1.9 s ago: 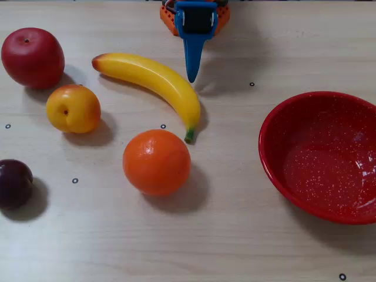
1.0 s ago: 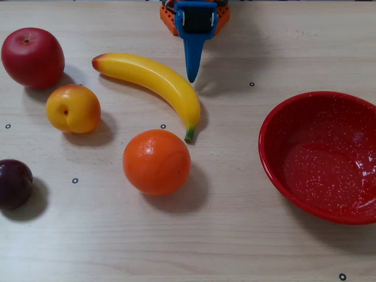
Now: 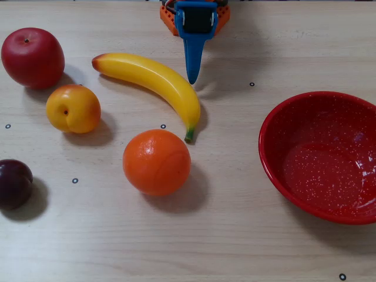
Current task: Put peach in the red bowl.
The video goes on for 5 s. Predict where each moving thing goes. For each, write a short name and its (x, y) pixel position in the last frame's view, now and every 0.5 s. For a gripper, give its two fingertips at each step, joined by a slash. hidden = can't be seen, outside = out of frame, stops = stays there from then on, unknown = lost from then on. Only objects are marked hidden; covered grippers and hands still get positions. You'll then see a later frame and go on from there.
blue robot gripper: (192, 81)/(192, 83) (191, 81)/(191, 82) (190, 80)/(190, 82) (193, 53)/(194, 53) (175, 28)/(177, 28) (136, 25)/(136, 24) (88, 30)/(86, 30) (68, 44)/(60, 58) (67, 51)/(62, 87) (69, 67)/(67, 109) (73, 75)/(76, 117)

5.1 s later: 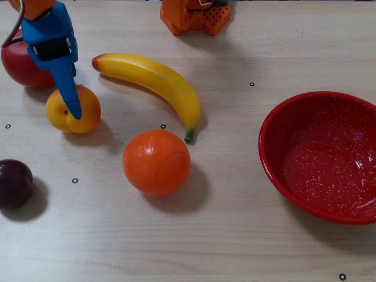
yellow-orange peach: (73, 109) (73, 109) (75, 107) (75, 107) (75, 107) (74, 106) (73, 105) (74, 105) (73, 104) (67, 99) (61, 81)
blue robot gripper: (73, 76)/(78, 118) (76, 83)/(83, 125) (77, 89)/(83, 131) (75, 92)/(81, 134) (78, 95)/(84, 137) (78, 96)/(85, 136) (77, 95)/(83, 134) (78, 95)/(86, 133) (77, 95)/(85, 133) (72, 90)/(77, 131) (66, 74)/(68, 114)

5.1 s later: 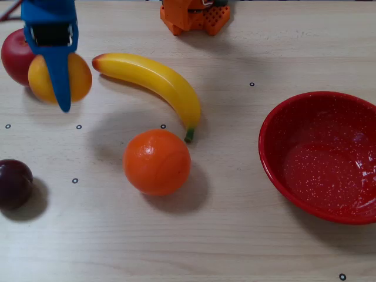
yellow-orange peach: (60, 77) (67, 56) (121, 60) (219, 59) (330, 46) (329, 90) (334, 125) (338, 147) (338, 165) (338, 183) (344, 180)
blue robot gripper: (65, 71)/(66, 111) (70, 54)/(76, 92) (112, 61)/(141, 94) (193, 66)/(255, 85) (292, 61)/(375, 60) (298, 96)/(372, 108) (306, 128)/(373, 144) (311, 140)/(375, 153) (311, 143)/(375, 151) (311, 146)/(375, 150) (287, 133)/(330, 135)

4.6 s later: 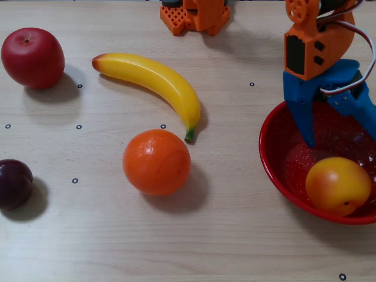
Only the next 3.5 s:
yellow-orange peach: (338, 186) (346, 178) (353, 170) (346, 177) (351, 176) (353, 181) stops
blue robot gripper: (311, 146)/(375, 149) (281, 130)/(318, 131) (250, 114)/(260, 113) (217, 66)/(220, 65) (195, 49)/(198, 49) (195, 77)/(197, 77) (197, 85)/(198, 86) (197, 85)/(198, 86)

